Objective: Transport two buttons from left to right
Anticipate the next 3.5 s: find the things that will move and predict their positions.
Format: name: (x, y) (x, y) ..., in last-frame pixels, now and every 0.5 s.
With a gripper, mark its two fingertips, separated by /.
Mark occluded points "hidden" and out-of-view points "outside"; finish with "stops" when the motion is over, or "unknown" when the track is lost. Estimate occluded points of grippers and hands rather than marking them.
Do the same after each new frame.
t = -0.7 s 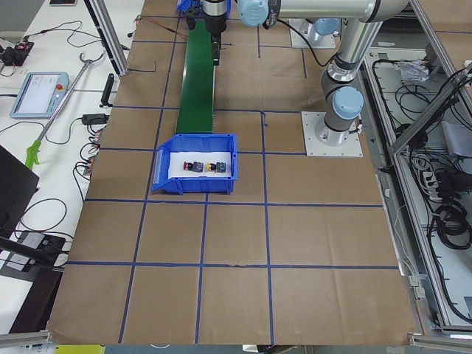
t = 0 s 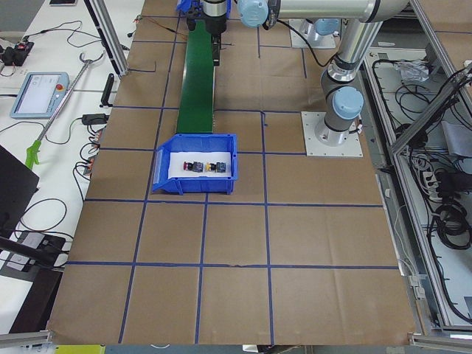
robot's left gripper: (217, 65)/(217, 50) (218, 67)/(218, 52) (214, 78)/(215, 62) (217, 112)/(216, 93) (222, 138)/(219, 117) (212, 153)/(211, 132) (208, 158)/(209, 139) (213, 168)/(214, 149)

